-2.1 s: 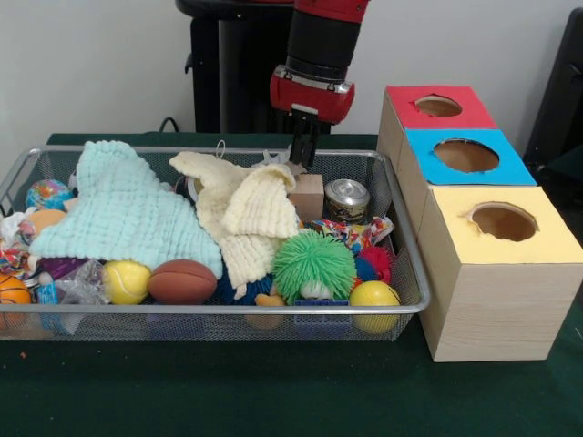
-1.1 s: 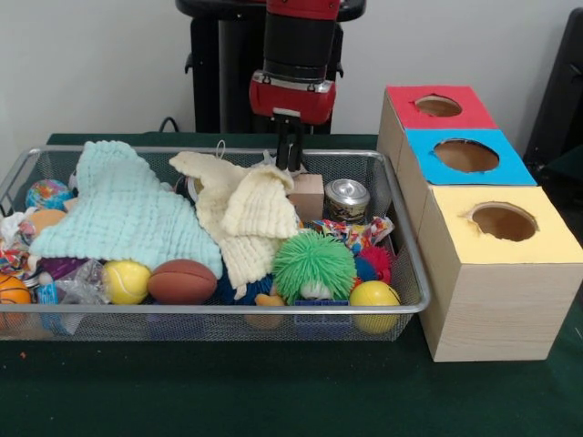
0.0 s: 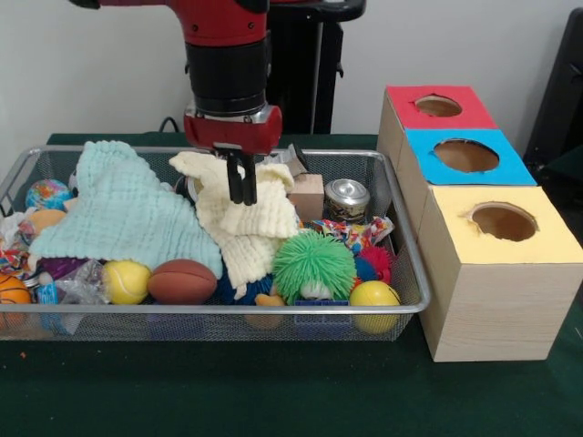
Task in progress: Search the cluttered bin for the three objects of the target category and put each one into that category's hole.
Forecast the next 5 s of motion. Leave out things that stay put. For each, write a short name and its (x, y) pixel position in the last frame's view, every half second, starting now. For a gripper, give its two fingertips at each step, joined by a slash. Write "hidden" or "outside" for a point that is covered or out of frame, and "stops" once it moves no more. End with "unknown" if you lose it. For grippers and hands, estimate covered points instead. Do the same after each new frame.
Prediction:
gripper: (238, 201)/(238, 201) (277, 216)/(255, 215) (296, 219)/(261, 218) (248, 228)/(212, 226) (190, 230)/(153, 227) (136, 241)/(96, 239) (102, 253)/(60, 252) (122, 265)/(80, 264) (149, 277)/(109, 278) (126, 277)/(87, 278) (116, 281)/(77, 282)

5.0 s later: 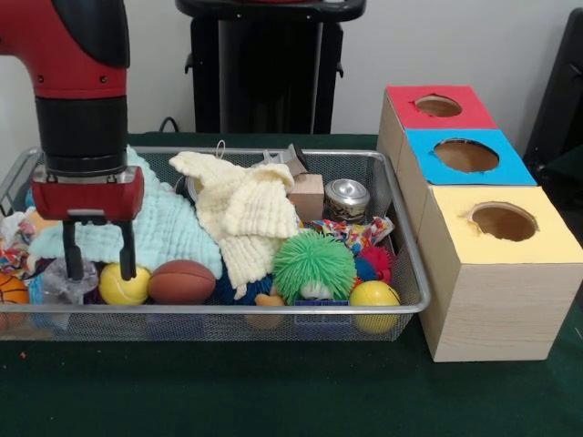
gripper: (117, 281)/(78, 282) (96, 272)/(56, 273) (55, 232)/(13, 230) (87, 225)/(41, 224) (139, 248)/(92, 248) (125, 258)/(80, 259) (76, 251)/(31, 250) (57, 247)/(13, 245) (86, 264)/(46, 264) (124, 283)/(85, 285) (132, 290)/(94, 292)

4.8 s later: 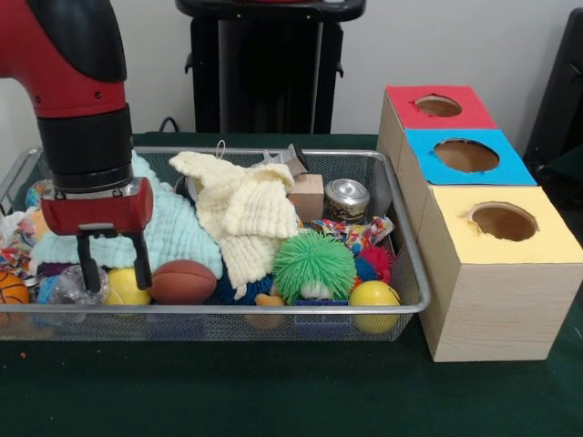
gripper: (134, 290)/(96, 293) (97, 267)/(57, 268) (49, 232)/(5, 230) (59, 242)/(15, 241) (93, 270)/(53, 271) (109, 283)/(69, 284) (101, 291)/(62, 293) (81, 294)/(80, 294) (86, 295)/(86, 295) (116, 298)/(83, 300) (104, 286)/(62, 287)

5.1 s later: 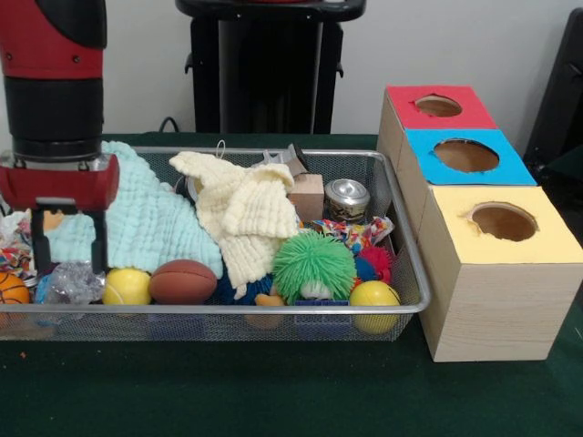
crushed clear plastic bottle with blue label: (68, 288) (68, 288) (68, 289) (70, 293) (69, 294) (68, 293) (68, 292) (84, 257) (186, 200) (288, 156) (324, 128)
gripper: (95, 279)/(53, 280) (44, 248)/outside (64, 268)/(23, 266) (86, 285)/(48, 284) (90, 294)/(51, 293) (82, 296)/(81, 296) (80, 295)/(79, 295) (95, 258)/(94, 258) (200, 186)/(199, 186) (317, 144)/(316, 144) (345, 119)/(344, 119)

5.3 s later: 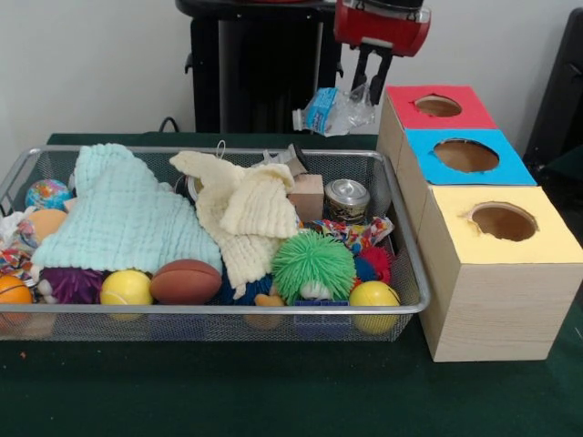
crushed clear plastic bottle with blue label: (336, 112) (360, 102) (381, 108) (391, 117) (398, 115) (419, 112) (441, 115) (452, 132) (453, 147) (462, 148) (479, 145)
gripper: (359, 103)/(358, 103) (384, 93)/(383, 93) (403, 100)/(402, 100) (415, 110)/(414, 110) (417, 110)/(416, 110) (443, 108)/(442, 108) (469, 105)/(468, 104) (484, 123)/(483, 122) (479, 140)/(478, 140) (483, 142)/(482, 142) (506, 138)/(505, 137)

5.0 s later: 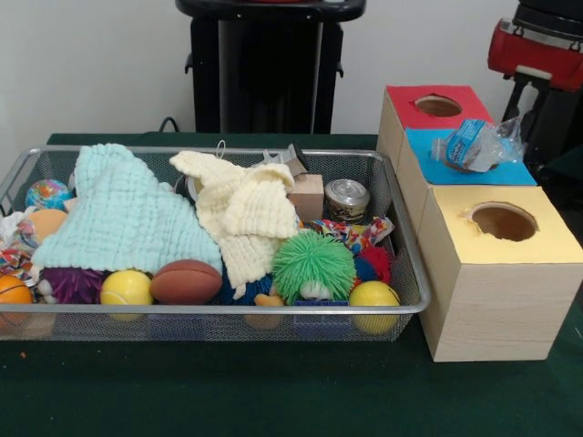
gripper: (506, 138)/(505, 137) (517, 131)/(515, 131) (505, 132)/(504, 131) (505, 131)/(504, 130) (528, 135)/(496, 127) (514, 136)/(481, 127) (507, 136)/(474, 126) (492, 125)/(459, 115) (350, 115)/(319, 104) (221, 143)/(191, 134) (190, 166)/(158, 160)

